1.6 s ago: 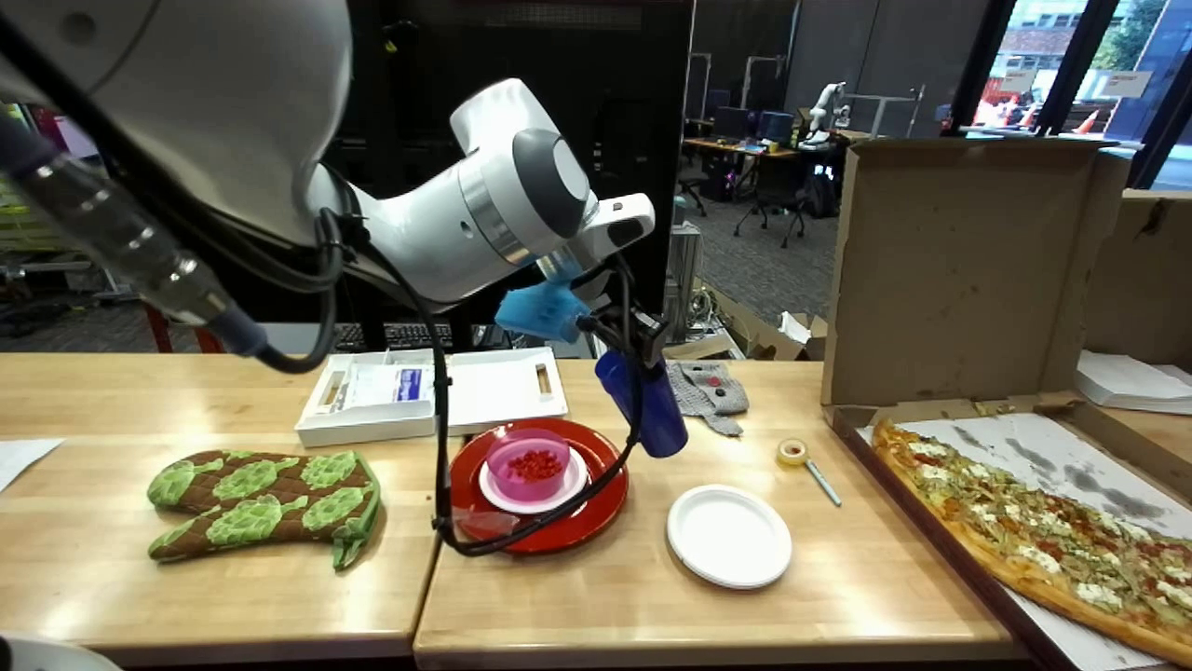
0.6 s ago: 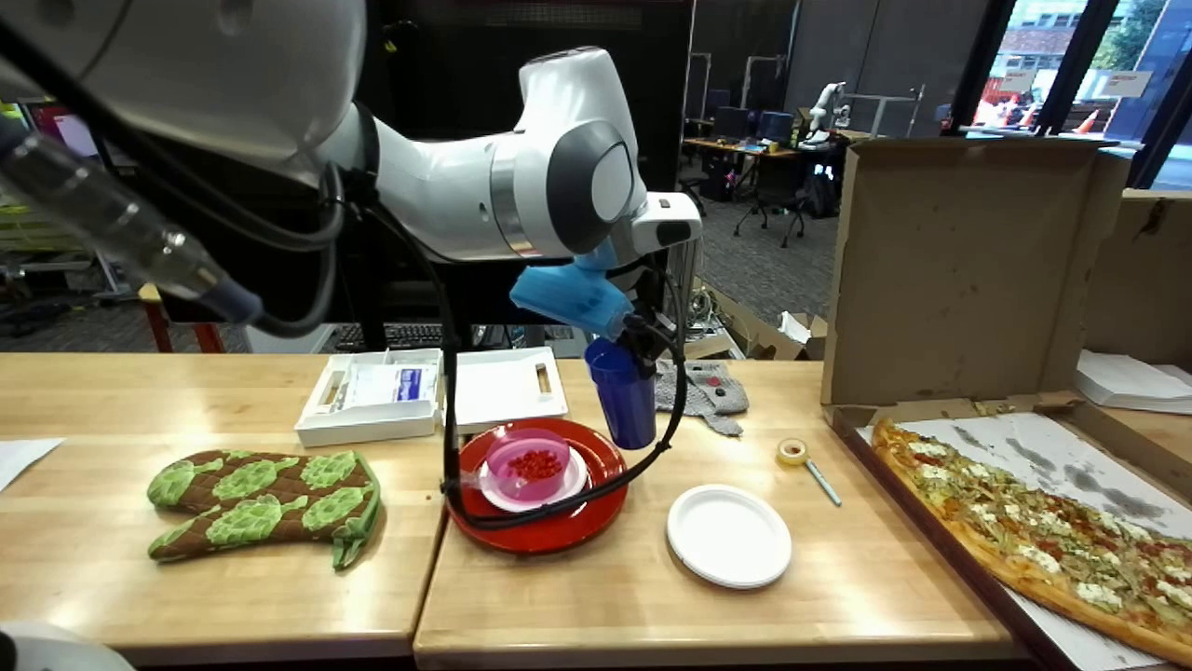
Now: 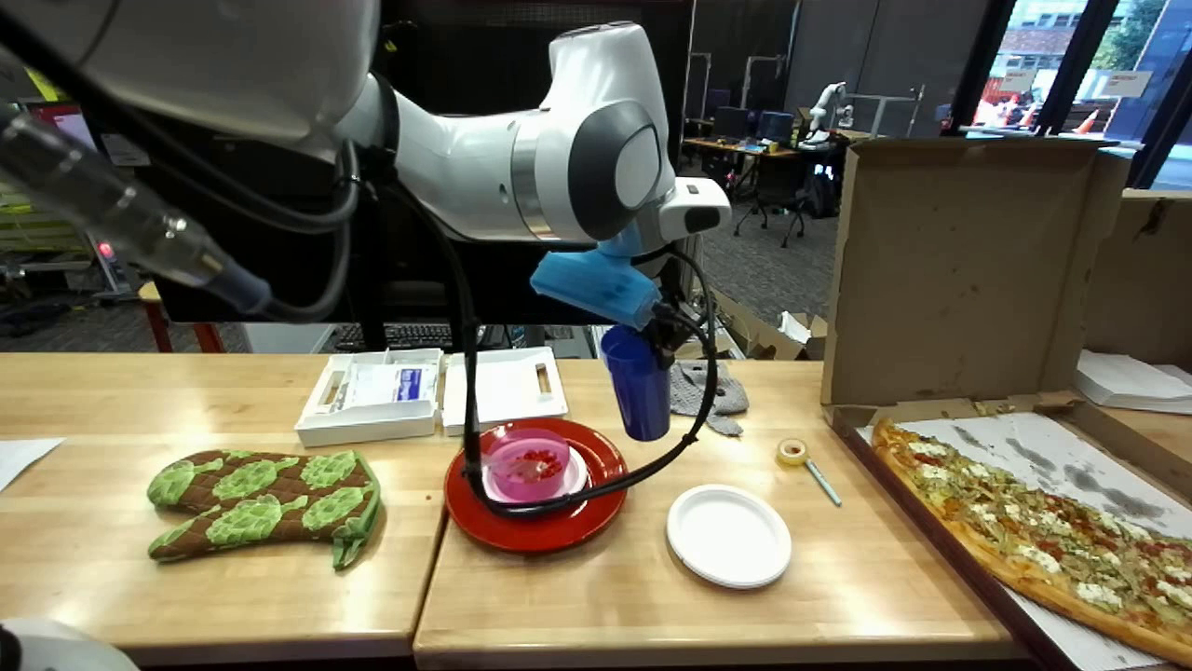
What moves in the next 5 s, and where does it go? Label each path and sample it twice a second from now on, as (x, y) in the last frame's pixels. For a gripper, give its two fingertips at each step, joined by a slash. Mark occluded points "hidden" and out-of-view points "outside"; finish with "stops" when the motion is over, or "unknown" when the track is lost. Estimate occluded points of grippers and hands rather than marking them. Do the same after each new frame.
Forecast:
blue plastic cup: (639, 382) (649, 385) (659, 388) (670, 390) (677, 394) (678, 398) (678, 405) (678, 412) stops
gripper: (667, 367)/(665, 366) (679, 370)/(676, 369) (690, 375)/(688, 374) (701, 379)/(699, 378) (708, 383)/(706, 382) (709, 388)/(706, 386) (708, 394)/(705, 393) (706, 400)/(704, 399) (705, 406)/(703, 405) stops

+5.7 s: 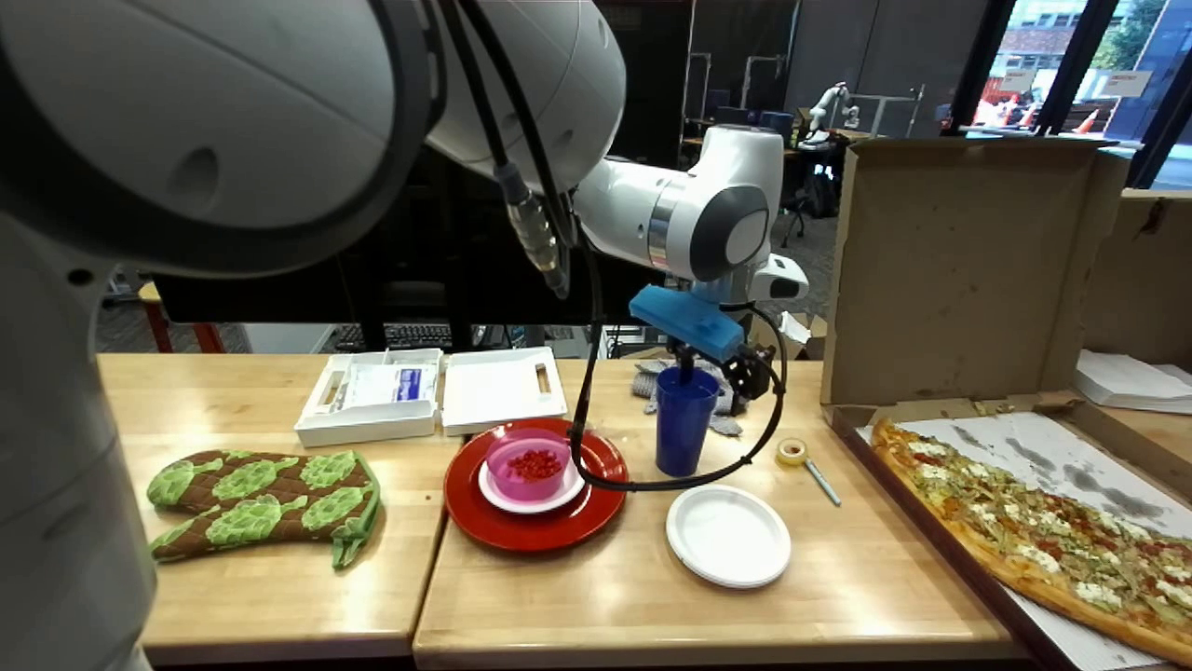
gripper: (735, 414)/(688, 386) (738, 400)/(689, 372) (724, 390)/(675, 364) (691, 390)/(637, 364) (658, 396)/(602, 371) (626, 403)/(568, 381) (597, 412)/(538, 394) (575, 423)/(516, 407) (560, 432)/(500, 417) stops

